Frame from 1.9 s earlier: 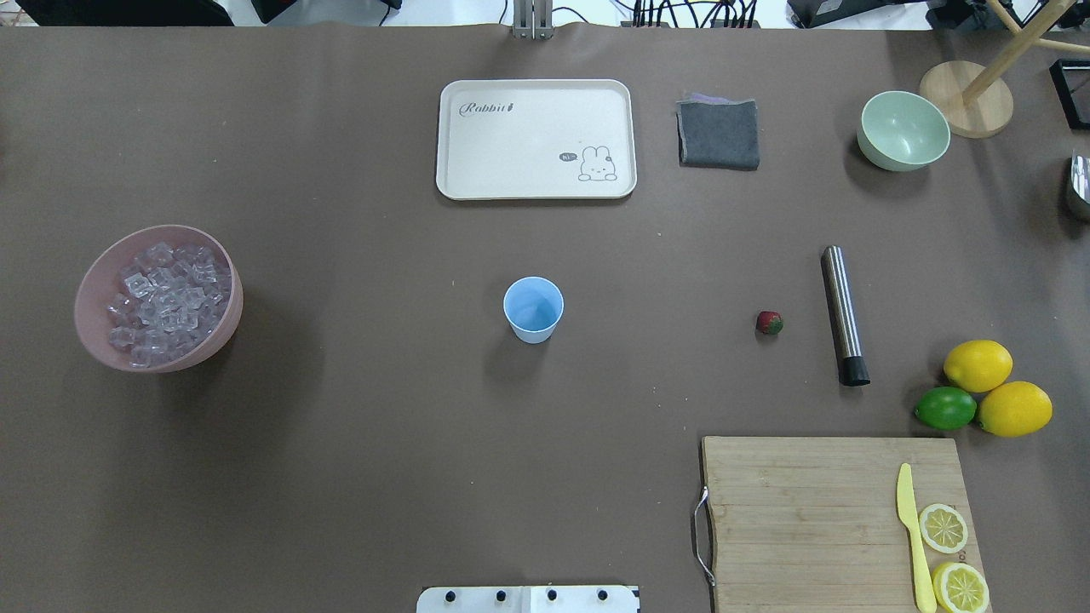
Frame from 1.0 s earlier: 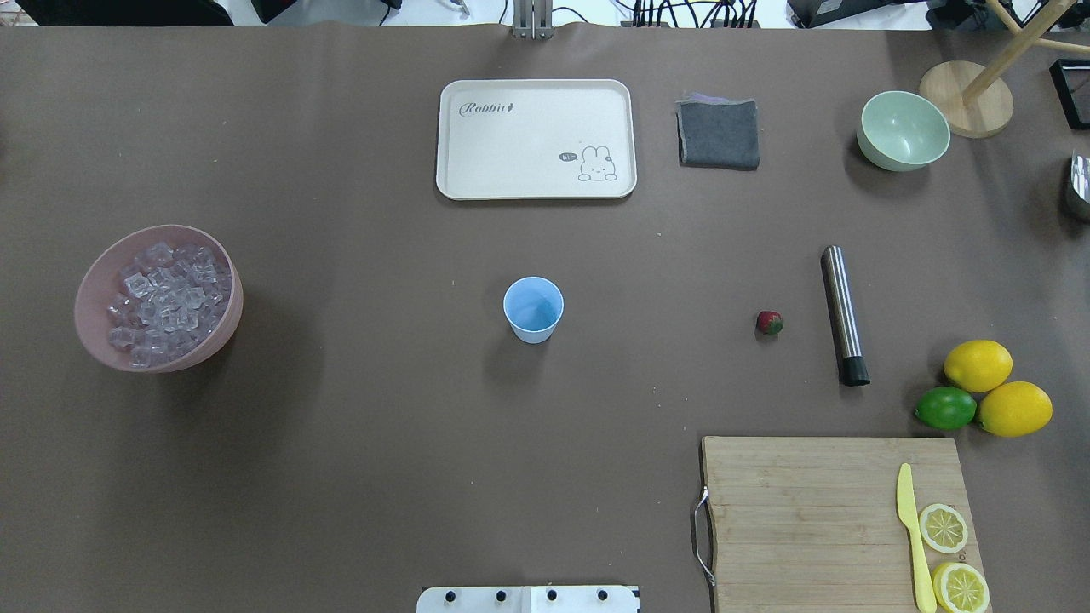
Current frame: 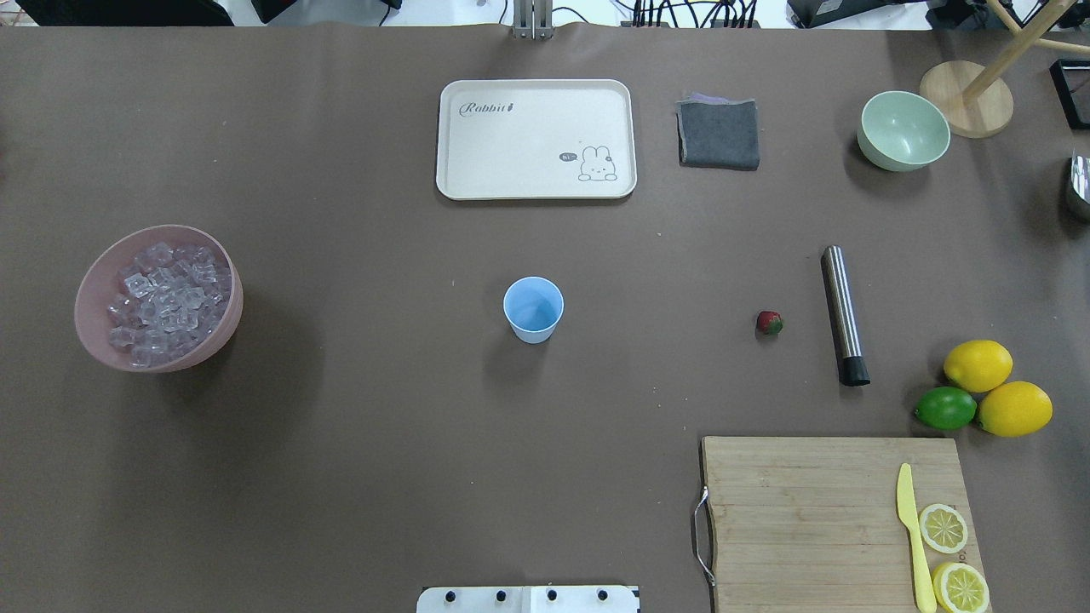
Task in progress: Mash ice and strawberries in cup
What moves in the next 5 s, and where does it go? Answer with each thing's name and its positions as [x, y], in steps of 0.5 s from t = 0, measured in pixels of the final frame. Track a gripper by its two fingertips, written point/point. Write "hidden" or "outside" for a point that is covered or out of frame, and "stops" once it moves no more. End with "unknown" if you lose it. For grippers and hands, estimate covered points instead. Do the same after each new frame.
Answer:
clear ice cube: [140, 286] [140, 286] [140, 286] [140, 286] [140, 286] [140, 286] [140, 286] [140, 286] [140, 286] [141, 282] [174, 260]
robot's left gripper: outside outside outside outside/[64, 215] [83, 241]/[152, 221] [114, 265]/[178, 246] [105, 281]/[162, 264] [113, 285]/[160, 271] [121, 287]/[159, 276] [134, 283]/[152, 278] [157, 262]/[175, 256]

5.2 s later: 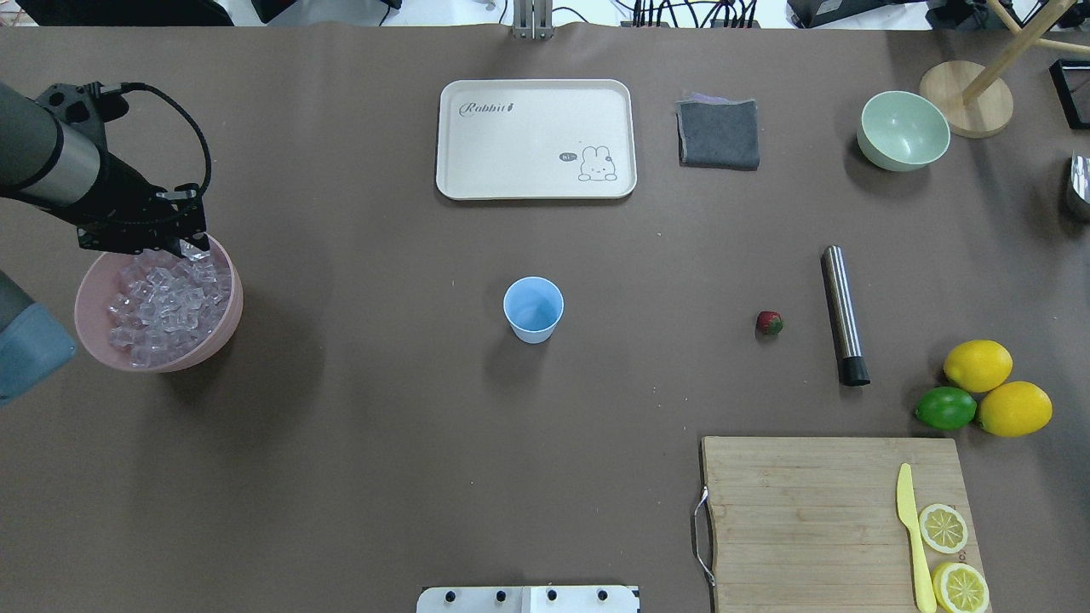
clear ice cube: [192, 249] [345, 274] [454, 284] [502, 298] [529, 309] [538, 312] stops
robot's left gripper: [188, 250]/[206, 244] [332, 272]/[350, 266] [444, 284]/[462, 278] [492, 299]/[509, 293] [515, 305]/[534, 299] [478, 293]/[542, 275] [350, 252]/[416, 251] [191, 238]/[258, 258] [124, 240]/[181, 273] [123, 250]/[178, 280] [137, 266]/[196, 287]
robot's right gripper: outside [1083, 273]/outside [1066, 268]/outside stops

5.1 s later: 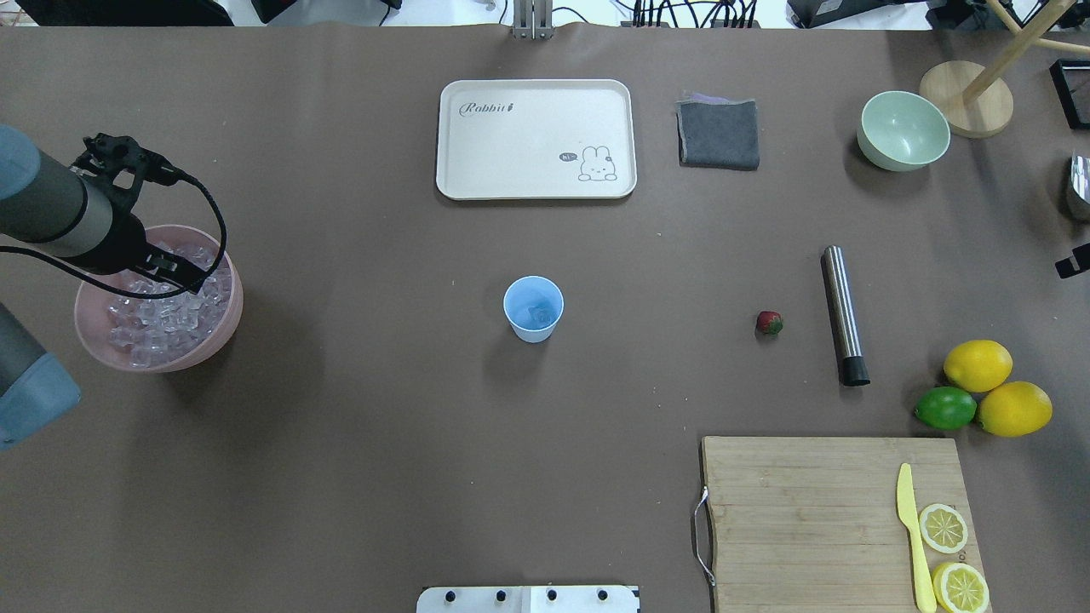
clear ice cube: [169, 317] [169, 317] [169, 317] [169, 317] [169, 317] [169, 317] [169, 317] [167, 318] [161, 311] [182, 292] [226, 267]
robot's left gripper: [138, 269]/[197, 288] [140, 280]/[198, 294] [143, 286]/[201, 299] [139, 296]/[201, 307] [125, 302]/[192, 311] [126, 307]/[194, 313] [132, 308]/[195, 312] [142, 310]/[191, 312] [149, 310]/[182, 310] [137, 292]/[171, 292] [179, 262]/[215, 261]

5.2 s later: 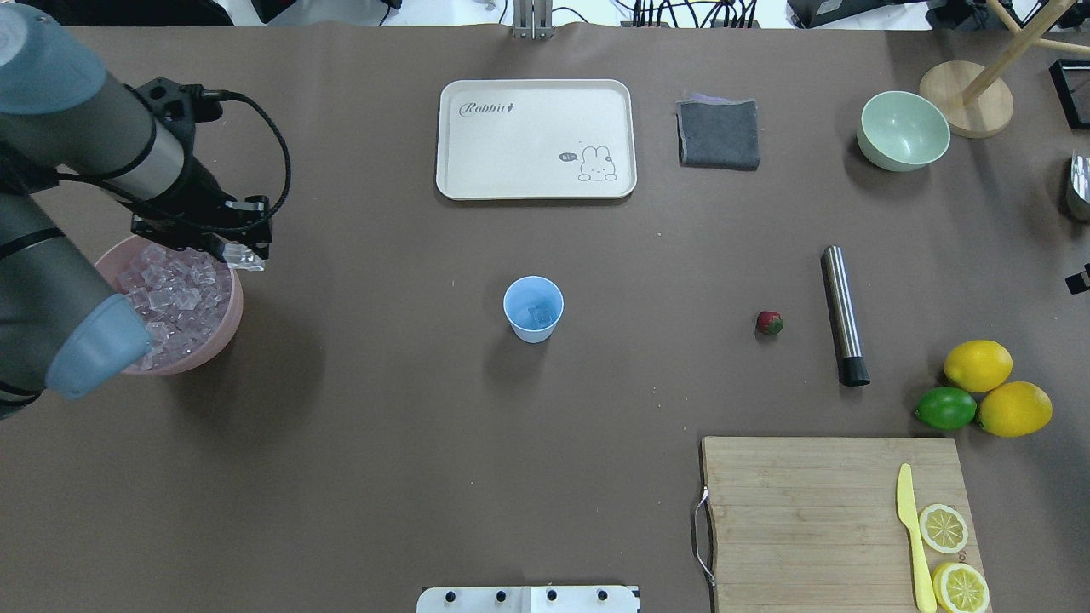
clear ice cube: [244, 257] [372, 264] [470, 273] [512, 283] [518, 296] [524, 310] stops
robot's left gripper: [229, 255]/[264, 252] [382, 263]/[416, 257] [476, 273]/[509, 267] [499, 286]/[531, 280] [502, 289]/[543, 281] [478, 272]/[546, 257] [376, 253]/[443, 247] [292, 235]/[359, 238] [197, 202]/[269, 215] [157, 186]/[230, 201] [153, 184]/[227, 200]
robot's right gripper: [1068, 286]/outside [1047, 268]/outside [991, 248]/[1046, 241] [962, 248]/[1017, 242] [953, 251]/[1008, 244] [910, 242]/[966, 238] [785, 259]/[844, 258] [737, 312]/[791, 303] [732, 331]/[783, 321] [742, 332]/[789, 320] [751, 327]/[779, 319]

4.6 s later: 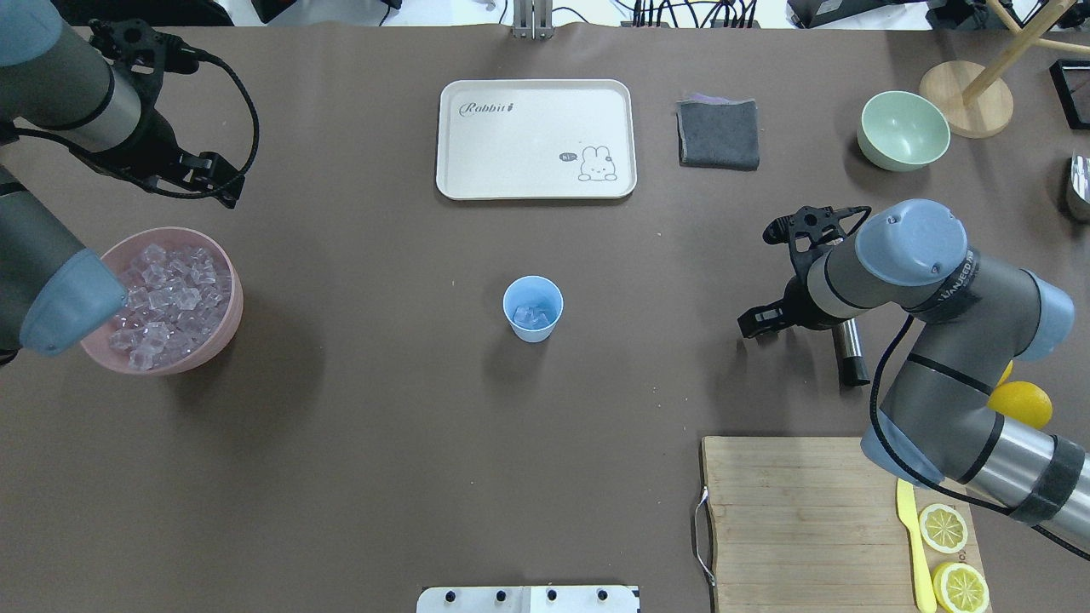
red strawberry: [770, 322] [770, 322] hidden hidden hidden [532, 303] [525, 301] [521, 315] stops
robot's left gripper: [156, 185]/[229, 200] [153, 185]/[226, 200] [111, 171]/[185, 189] [1, 180]/[73, 205] outside/[40, 221] outside/[39, 223] outside/[39, 223] outside/[45, 218] outside/[38, 203] outside/[8, 195] outside
robot's right gripper: [746, 331]/[790, 319] [755, 323]/[774, 318] [726, 301]/[746, 296] [626, 286]/[648, 283] [549, 292]/[573, 290] [523, 304]/[547, 302] [510, 299]/[535, 296] [499, 287]/[567, 281] [590, 277]/[660, 274] [737, 272]/[808, 273] [802, 274]/[870, 277]

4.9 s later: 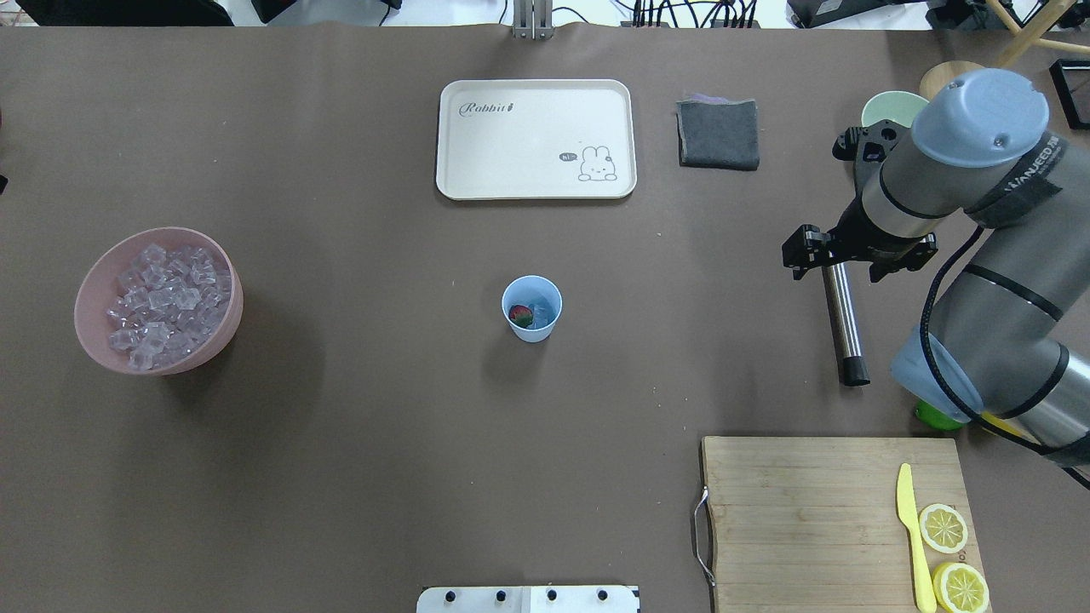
steel muddler with black tip: [845, 315] [845, 315] [846, 315] [846, 311] [835, 293] [813, 258] [740, 230] [646, 208] [596, 171] [563, 163] [547, 182]
robot's right gripper: [799, 274]/[868, 277] [806, 275]/[867, 278] [820, 283]/[861, 285] [829, 287]/[848, 288] [817, 262]/[835, 264] [796, 221]/[815, 223] [724, 189]/[744, 190] [627, 172]/[647, 173] [573, 121]/[596, 123] [531, 102]/[554, 104] [522, 123]/[545, 122]

